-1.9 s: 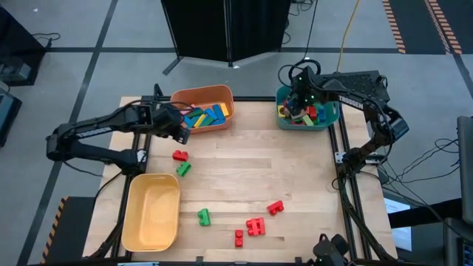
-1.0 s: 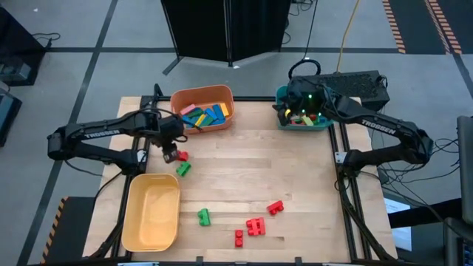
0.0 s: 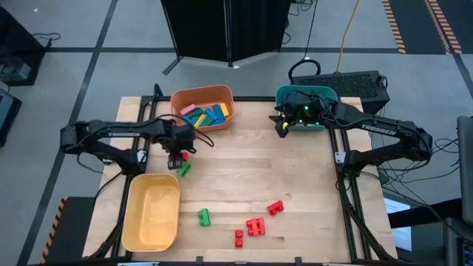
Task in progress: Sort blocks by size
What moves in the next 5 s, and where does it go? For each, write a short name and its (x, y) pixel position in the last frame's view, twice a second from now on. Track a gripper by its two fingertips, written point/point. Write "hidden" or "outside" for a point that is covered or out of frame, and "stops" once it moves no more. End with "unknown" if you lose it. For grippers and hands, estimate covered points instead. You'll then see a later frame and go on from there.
red toy brick: (180, 155) (180, 155) (180, 155) (178, 154) (177, 152) hidden hidden hidden hidden (169, 197) (169, 197)
robot's left gripper: (180, 149)/(180, 157) (178, 152)/(179, 160) (178, 156)/(178, 158) (180, 154)/(180, 156) (175, 152)/(176, 154) (163, 170)/(164, 172) (161, 184)/(163, 187) (160, 193)/(162, 195) (160, 194)/(163, 199) (159, 192)/(164, 200) (161, 173)/(168, 178)

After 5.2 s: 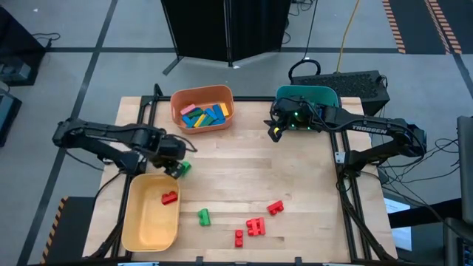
green toy brick: (183, 169) (183, 169) (183, 169) (183, 169) (183, 169) (184, 165) (185, 162) hidden hidden hidden (165, 214)
robot's left gripper: (165, 167)/(172, 172) (184, 158)/(192, 166) (179, 160)/(189, 168) (178, 163)/(187, 171) (181, 166)/(188, 171) (182, 167)/(187, 171) (186, 159)/(191, 164) (179, 156)/(185, 159) (161, 177)/(169, 180) (164, 194)/(170, 199) (161, 205)/(167, 212)
robot's right gripper: (264, 121)/(269, 113) (266, 123)/(271, 115) (268, 127)/(273, 119) (268, 127)/(273, 119) (267, 126)/(273, 119) (267, 126)/(273, 119) (266, 125)/(271, 118) (263, 135)/(268, 127) (260, 135)/(263, 127) (259, 136)/(263, 128) (257, 140)/(262, 133)

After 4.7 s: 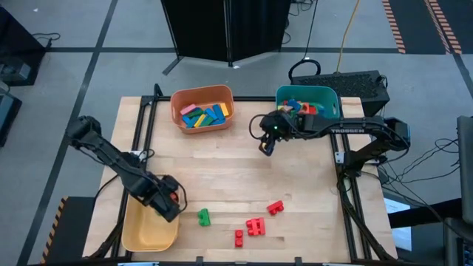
robot's left gripper: (162, 202)/(168, 207) (161, 205)/(168, 214) (160, 208)/(168, 217) (166, 200)/(170, 211) (187, 191)/(188, 205) (203, 194)/(201, 215) (204, 206)/(206, 225) (206, 206)/(209, 226) (206, 207)/(208, 224) (201, 203)/(204, 216) (192, 187)/(197, 200)
robot's right gripper: (258, 138)/(262, 130) (257, 141)/(261, 134) (249, 150)/(253, 143) (222, 170)/(224, 161) (209, 190)/(211, 171) (238, 185)/(244, 167) (244, 168)/(253, 151) (246, 164)/(255, 146) stops

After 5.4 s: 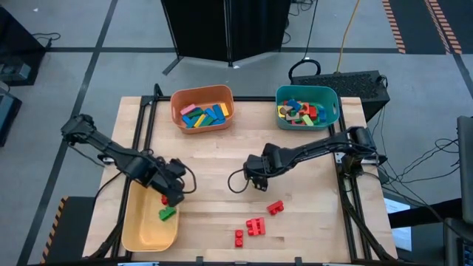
red toy brick: (275, 208) (275, 208) (275, 208) (275, 208) (275, 208) hidden hidden (253, 180) stops
robot's left gripper: (175, 180)/(182, 192) (160, 187)/(165, 201) (160, 191)/(167, 207) (155, 195)/(163, 211) (161, 189)/(168, 203) (178, 179)/(185, 193) (193, 174)/(197, 191) (196, 170)/(201, 187) (195, 170)/(200, 186) (195, 168)/(200, 185) (196, 164)/(202, 180)
robot's right gripper: (257, 175)/(263, 157) (267, 187)/(268, 168) (278, 203)/(275, 184) (276, 212)/(270, 195) (277, 210)/(275, 202) (268, 206)/(267, 203) (246, 191)/(246, 189) (251, 179)/(251, 174) (255, 187)/(256, 172) (255, 184)/(256, 173) (254, 182)/(255, 177)

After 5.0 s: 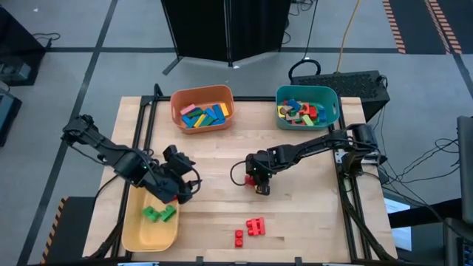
red toy brick: (252, 180) (246, 180) (239, 174) (236, 172) (235, 172) (229, 174) (198, 178) hidden hidden (152, 199) (152, 199)
robot's left gripper: (196, 164)/(202, 180) (200, 160)/(206, 176) (219, 162)/(222, 180) (230, 163)/(233, 180) (234, 166)/(236, 180) (235, 170)/(236, 176) (200, 173)/(202, 179) (172, 185)/(174, 191) (158, 191)/(161, 197) (154, 187)/(160, 201) (175, 188)/(177, 203)
robot's right gripper: (254, 182)/(255, 177) (248, 178)/(249, 178) (240, 172)/(240, 172) (236, 170)/(236, 170) (236, 172)/(236, 172) (236, 174)/(236, 172) (244, 175)/(244, 167) (250, 180)/(251, 172) (252, 189)/(251, 181) (245, 196)/(244, 187) (248, 221)/(248, 205)

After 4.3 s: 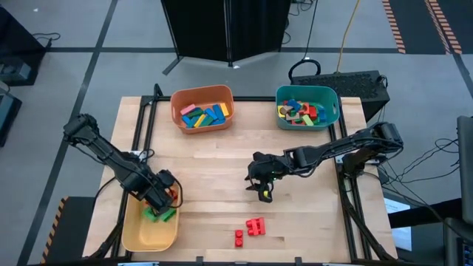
red toy brick: (252, 228) (252, 228) (252, 228) (252, 228) (251, 227) (243, 228) (233, 233) stops
red toy brick: (260, 226) (260, 226) (260, 226) (260, 226) (259, 224) (246, 214) (225, 202) stops
red toy brick: (239, 238) (239, 238) (239, 238) (239, 238) (239, 238) (236, 240) (228, 245) stops
robot's left gripper: (155, 189)/(160, 200) (167, 191)/(171, 205) (184, 191)/(185, 207) (189, 193)/(190, 209) (191, 193)/(193, 209) (194, 191)/(196, 206) (201, 192)/(202, 208) (220, 186)/(223, 201) (228, 194)/(220, 207) (229, 194)/(219, 204) (227, 196)/(220, 203)
robot's right gripper: (246, 189)/(246, 181) (247, 216)/(247, 203) (259, 232)/(256, 212) (262, 234)/(258, 214) (262, 235)/(258, 216) (263, 230)/(263, 218) (255, 217)/(256, 207) (252, 210)/(255, 200) (267, 220)/(270, 210) (272, 227)/(276, 218) (273, 230)/(278, 220)

